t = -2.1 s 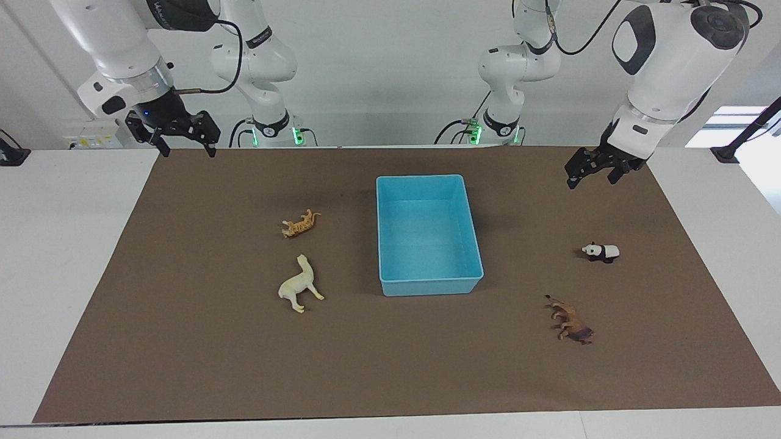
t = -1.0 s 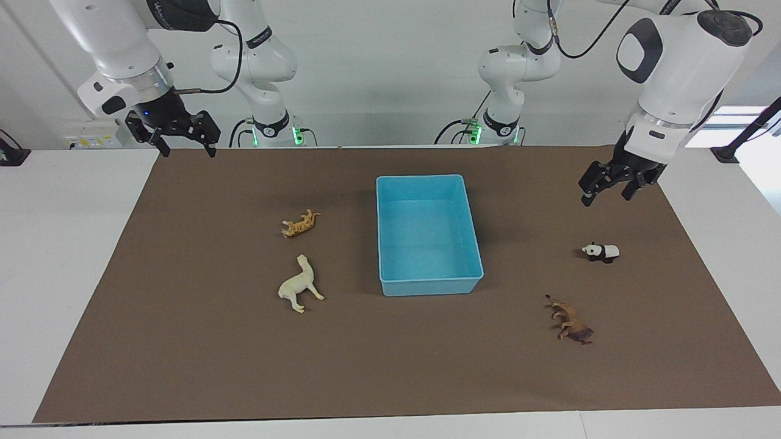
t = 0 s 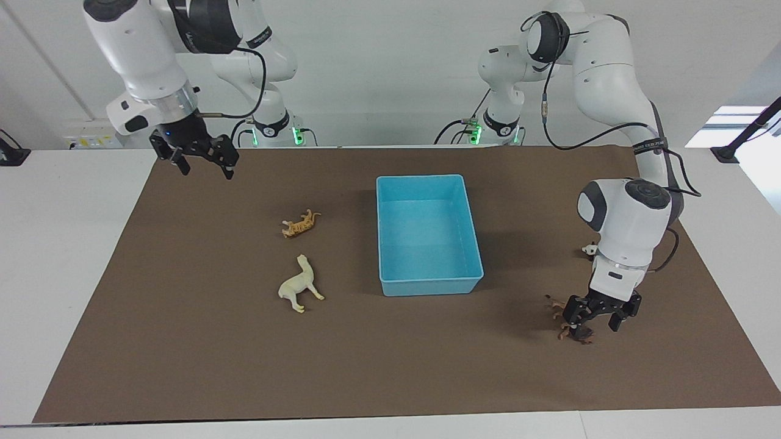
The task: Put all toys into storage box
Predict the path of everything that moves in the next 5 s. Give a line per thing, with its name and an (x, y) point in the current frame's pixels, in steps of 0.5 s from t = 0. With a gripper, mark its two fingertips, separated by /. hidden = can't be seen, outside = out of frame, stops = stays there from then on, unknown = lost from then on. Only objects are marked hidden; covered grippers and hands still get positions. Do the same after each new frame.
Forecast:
orange toy tiger: (300, 224) (300, 224) (300, 224) (300, 224) (300, 224) (300, 224) (299, 225) (297, 226) (320, 214) (370, 206) (402, 217)
brown toy lion: (570, 322) (570, 322) (570, 322) (571, 323) (572, 324) (549, 308) (489, 271) (434, 264) (426, 266) stops
robot's left gripper: (577, 334)/(614, 329) (565, 331)/(600, 326) (561, 328)/(595, 323) (558, 328)/(589, 322) (569, 330)/(582, 328) (547, 318)/(560, 314) (467, 266)/(480, 262) (428, 249)/(454, 242) (476, 245)/(509, 234) (568, 260)/(589, 240) (610, 265)/(616, 239)
robot's right gripper: (188, 172)/(228, 176) (261, 208)/(287, 226) (288, 225)/(304, 249) (289, 210)/(304, 233) (292, 216)/(305, 238) (295, 214)/(311, 234) (300, 222)/(307, 231) (301, 226)/(308, 234) (308, 217)/(316, 224) (389, 198)/(398, 204) (395, 205)/(413, 217)

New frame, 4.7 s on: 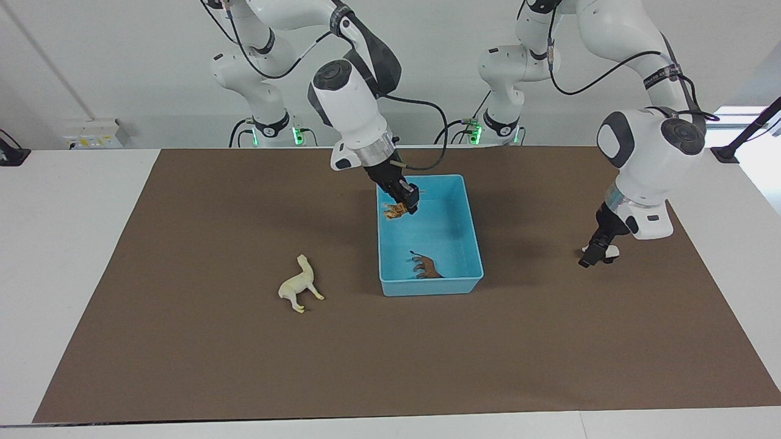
orange toy tiger: (399, 209) (404, 225) (408, 235) stops
cream toy llama: (299, 283) (299, 283) (299, 283) (299, 283) (299, 283) (299, 283) (300, 283) (295, 277) (308, 267) (389, 236) (437, 239)
toy panda: (602, 252) (602, 252) (602, 252) (602, 252) (602, 252) (603, 254) (598, 252) (493, 238) (439, 245) (433, 243) (435, 238)
robot's left gripper: (586, 265)/(598, 241) (630, 260)/(630, 234) (636, 254)/(629, 229) (626, 263)/(611, 237) (620, 269)/(603, 244) (609, 266)/(603, 256) (612, 264)/(607, 253) (501, 256)/(501, 244) (453, 250)/(459, 232) (529, 234)/(537, 209) (565, 186)/(597, 175)
robot's right gripper: (402, 206)/(412, 212) (373, 207)/(398, 223) (294, 235)/(317, 254) (274, 246)/(291, 269) (278, 257)/(294, 280) (288, 264)/(304, 286) (287, 267)/(304, 287) (292, 273)/(302, 284) (308, 264)/(317, 273) (388, 234)/(398, 241) (405, 208)/(430, 222)

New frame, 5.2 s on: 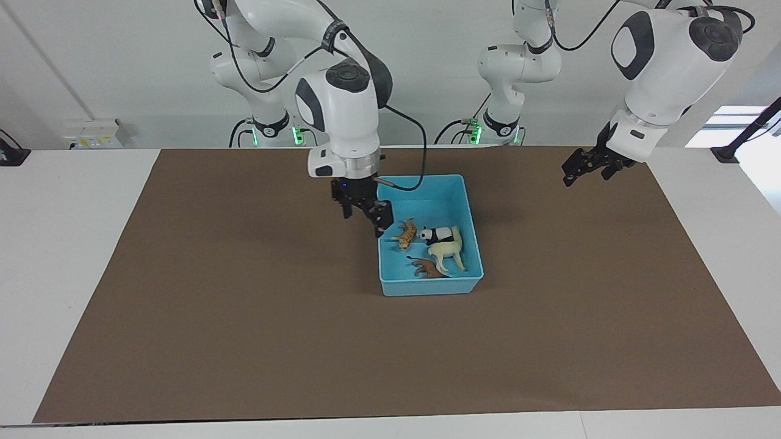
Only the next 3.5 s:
robot's right gripper: (350, 217)/(379, 234) (198, 207)/(235, 223) (161, 208)/(199, 220) (157, 205)/(196, 217) (157, 199)/(197, 208) (149, 173)/(192, 179) (152, 159)/(195, 164) (152, 159)/(195, 164)

